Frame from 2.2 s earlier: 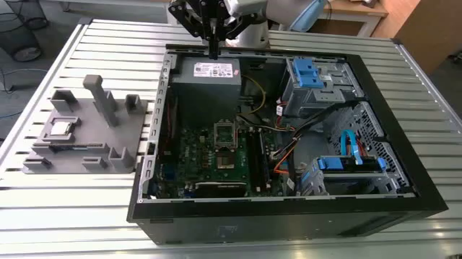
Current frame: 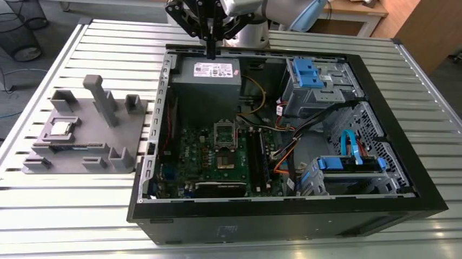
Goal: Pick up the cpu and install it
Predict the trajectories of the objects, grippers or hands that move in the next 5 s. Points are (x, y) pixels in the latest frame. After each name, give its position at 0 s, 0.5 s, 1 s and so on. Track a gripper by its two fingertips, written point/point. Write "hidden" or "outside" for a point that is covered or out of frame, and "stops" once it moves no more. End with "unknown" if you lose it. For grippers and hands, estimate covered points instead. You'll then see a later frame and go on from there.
gripper: (212, 57)/(212, 57) (212, 57)/(212, 57) (210, 57)/(210, 57) (208, 57)/(207, 57) (207, 57)/(207, 57) (206, 57)/(206, 57) (205, 57)/(205, 57) (204, 57)/(203, 57) (201, 57)/(201, 57) (198, 57)/(197, 57) (195, 57)/(195, 57)

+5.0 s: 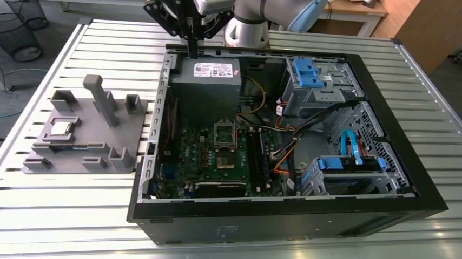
gripper: (195, 57)/(195, 57) (194, 57)/(194, 57) (193, 57)/(193, 57) (192, 57)/(192, 57) (191, 57)/(190, 57) (188, 57)/(187, 57) (185, 57)/(184, 57) (182, 57)/(181, 57) (179, 57)/(178, 57) (175, 57)/(175, 57) (172, 57)/(171, 57)

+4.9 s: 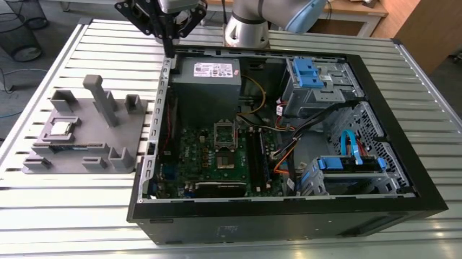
gripper: (173, 57)/(172, 57) (169, 57)/(169, 57) (165, 57)/(165, 57) (162, 57)/(162, 57) (160, 57)/(159, 57) (157, 57)/(156, 57) (153, 56)/(153, 56) (150, 56)/(149, 56) (146, 56)/(145, 56) (142, 56)/(142, 56) (139, 56)/(139, 56)

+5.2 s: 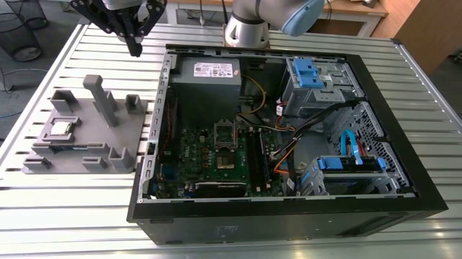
gripper: (139, 56)/(138, 56) (136, 56)/(136, 56) (134, 56)/(134, 56) (133, 56)/(133, 56) (132, 56)/(132, 56) (131, 56)/(131, 56) stops

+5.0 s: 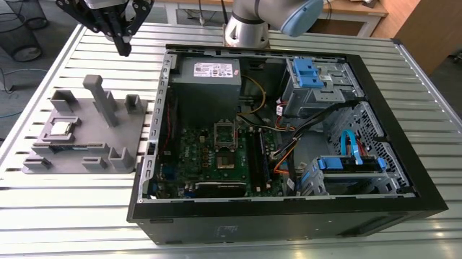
gripper: (128, 56)/(127, 56) (126, 56)/(126, 56) (126, 56)/(126, 56) (125, 56)/(125, 56) (121, 56)/(121, 56) (116, 56)/(116, 56) (110, 56)/(110, 56) (108, 56)/(107, 56) (105, 56)/(105, 56) (104, 56)/(103, 56) (102, 56)/(101, 55)

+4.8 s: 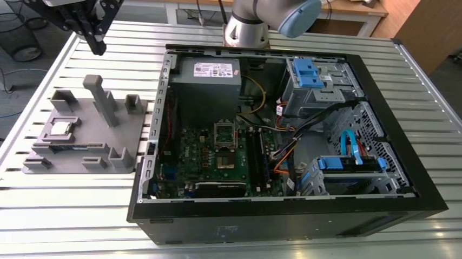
gripper: (102, 56)/(102, 56) (100, 55)/(100, 55) (98, 55)/(98, 55) (95, 55)/(95, 55) (89, 56)/(88, 56) (81, 57)/(81, 57) (75, 58)/(74, 58) (68, 59)/(68, 59) (63, 59)/(63, 59) (58, 60)/(58, 60) (54, 60)/(54, 60)

